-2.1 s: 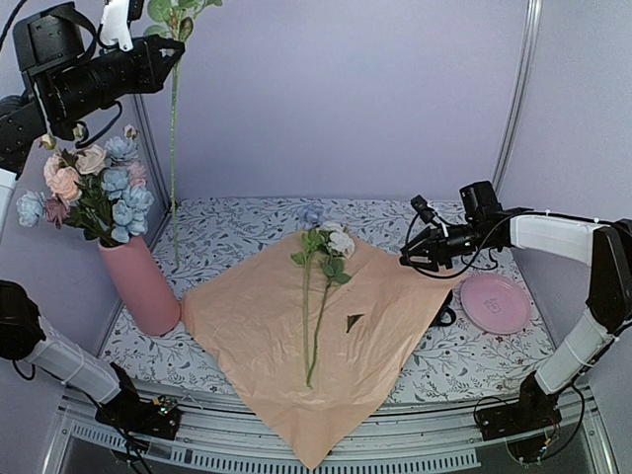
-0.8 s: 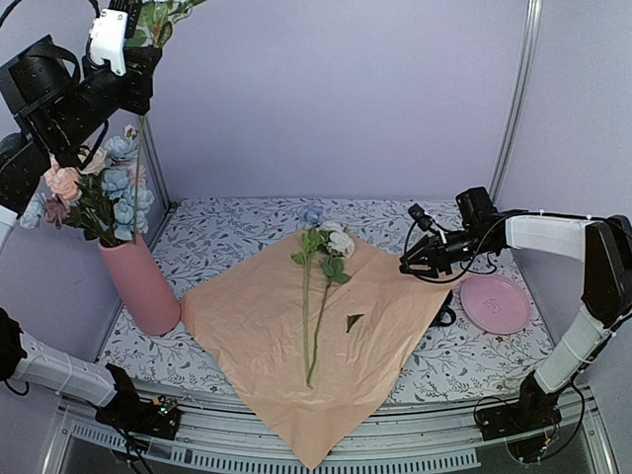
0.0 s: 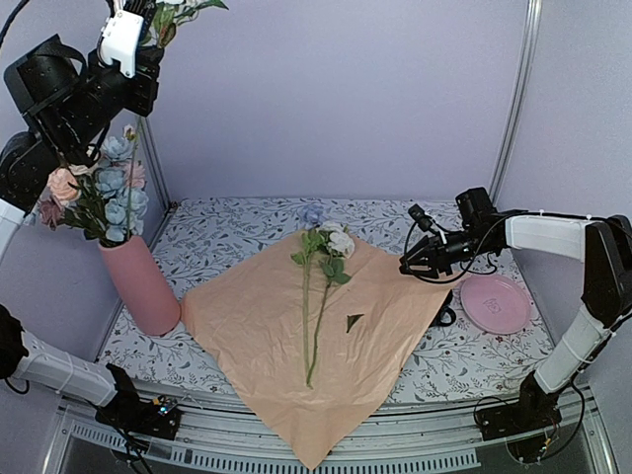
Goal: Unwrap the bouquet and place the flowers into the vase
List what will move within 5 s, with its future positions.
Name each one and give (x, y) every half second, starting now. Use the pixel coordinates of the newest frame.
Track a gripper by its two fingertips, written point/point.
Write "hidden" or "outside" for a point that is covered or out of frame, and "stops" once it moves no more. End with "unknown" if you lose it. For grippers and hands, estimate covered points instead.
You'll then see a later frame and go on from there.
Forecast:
white and blush flower stem: (156, 67) (163, 93) (156, 119) (135, 143) (134, 158) (147, 167) (153, 169) stops
robot's left gripper: (161, 52)/(162, 53) (161, 70)/(163, 70) (146, 132)/(148, 132) (129, 167)/(131, 167) (113, 162)/(126, 163) (132, 160)/(133, 160) (128, 179)/(128, 179) (138, 192)/(138, 192) (195, 202)/(202, 207) (255, 230)/(264, 238) (307, 259)/(316, 264)
robot's right gripper: (401, 270)/(402, 262) (401, 271)/(402, 263) (401, 274)/(402, 267) (400, 275)/(401, 267) (399, 277)/(400, 271) (400, 278)/(400, 271) (400, 276)/(399, 270) (400, 276)/(399, 270) (399, 277)/(399, 270) (399, 277)/(400, 270) (400, 236)/(403, 228)

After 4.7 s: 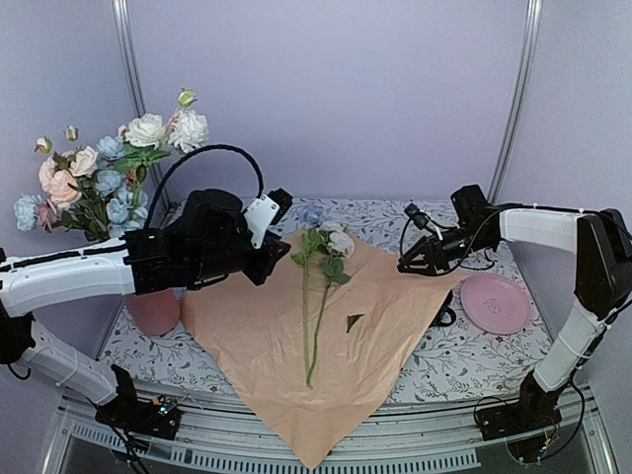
robot's left gripper: (280, 241)/(288, 249) (318, 269)/(328, 274) (342, 275)/(354, 278) (333, 280)/(346, 282) (328, 288)/(340, 290) (321, 301)/(332, 303) (320, 287)/(333, 289) (317, 299)/(328, 301) (317, 308)/(326, 309) (317, 312)/(321, 312) (323, 306)/(324, 306)
robot's right gripper: (400, 268)/(401, 262) (399, 237)/(403, 229) (405, 251)/(411, 242) (406, 252)/(410, 243) (405, 256)/(409, 247) (404, 259)/(408, 251) (404, 260)/(408, 251) (404, 259)/(407, 251) (403, 262)/(407, 254) (403, 262)/(407, 254) (405, 258)/(408, 249)

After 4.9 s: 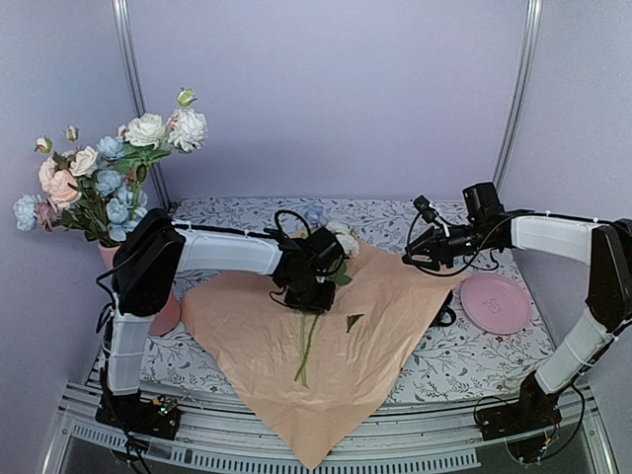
white flower stem: (328, 282) (373, 210) (384, 144) (382, 122) (379, 124) (376, 129) (369, 134) (326, 140) (279, 181) (207, 143) (167, 119)
robot's left gripper: (320, 309)/(321, 309) (372, 240)/(372, 240) (387, 177)/(387, 177) (386, 165)/(386, 165) (374, 158)/(385, 157) (373, 132)/(379, 132) (377, 139)/(378, 139) (332, 151)/(333, 151) (282, 194)/(283, 194) (210, 155)/(212, 155) (168, 132)/(170, 132)
robot's right gripper: (405, 259)/(408, 250) (404, 224)/(408, 215) (401, 196)/(400, 190) (380, 213)/(379, 212) (375, 226)/(375, 226) (372, 232)/(372, 231) (380, 239)/(378, 232) (408, 246)/(408, 238) (406, 253)/(406, 244) stops

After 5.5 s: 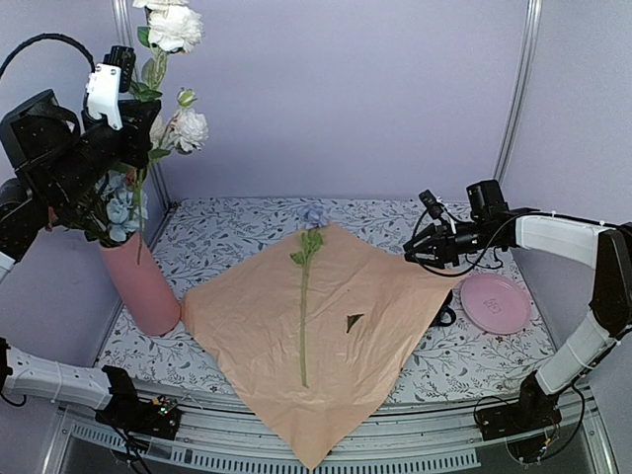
white flower stem: (153, 89) (146, 83) (141, 80) (138, 80) (141, 94) (139, 118) (134, 140) (138, 150) (132, 151) (107, 166) (116, 191)
robot's left gripper: (157, 104)/(158, 105) (148, 95)/(150, 95) (145, 92)/(147, 92) (137, 92)/(139, 92) (145, 103)/(146, 103) (137, 145)/(139, 146) (132, 168)/(134, 168) (122, 171)/(139, 175) (130, 158)/(143, 162) (117, 172)/(119, 172) (130, 201)/(131, 202)

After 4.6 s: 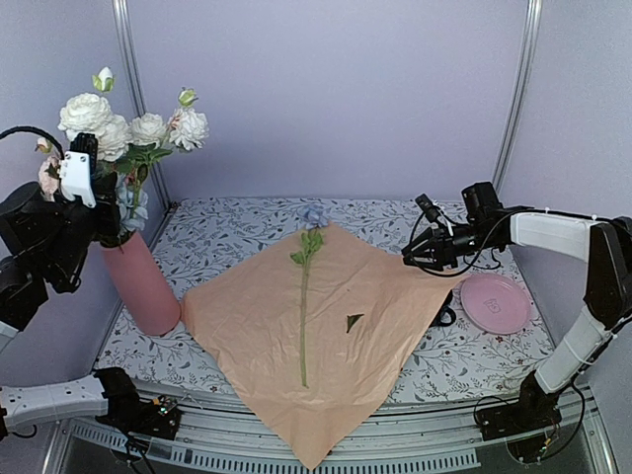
white flower stem: (104, 168) (118, 194) (114, 198) (121, 200) (128, 201) stops
robot's left gripper: (117, 176)/(119, 176) (130, 204)/(131, 204) (124, 209)/(126, 209) (120, 210)/(131, 211) (124, 215)/(142, 217) (136, 233)/(144, 234) (217, 252)/(227, 260) (283, 258)/(297, 268) (311, 260)/(323, 261) (302, 265)/(312, 264) (302, 278)/(312, 277)
robot's right gripper: (405, 261)/(404, 253) (405, 263)/(404, 255) (405, 262)/(404, 255) (405, 262)/(403, 255) (404, 263)/(403, 256) (402, 264)/(401, 257) (402, 265)/(401, 259) (402, 261)/(403, 255) (383, 265)/(384, 254) (377, 276)/(379, 264) (377, 281)/(379, 269)

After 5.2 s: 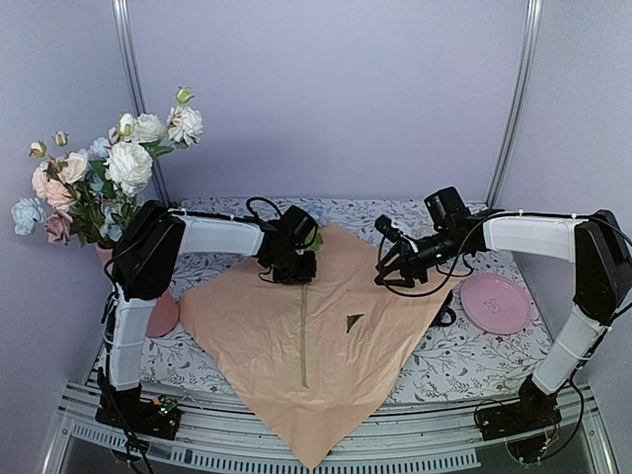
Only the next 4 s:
blue flower stem: (306, 278) (324, 240) (349, 182) (352, 170) (339, 167) (324, 156) (283, 152) (202, 162) (153, 130)
robot's left gripper: (305, 280)/(310, 279) (315, 257)/(317, 257) (353, 191)/(354, 190) (355, 182)/(357, 182) (343, 168)/(348, 167) (337, 157)/(338, 157) (311, 154)/(312, 154) (217, 164)/(218, 165) (153, 126)/(154, 126)
robot's right gripper: (377, 281)/(378, 269) (375, 259)/(377, 247) (366, 254)/(363, 250) (357, 268)/(356, 268) (348, 286)/(348, 286) (359, 282)/(355, 274) (399, 257)/(399, 250) (398, 260)/(398, 252) (398, 262)/(398, 254)

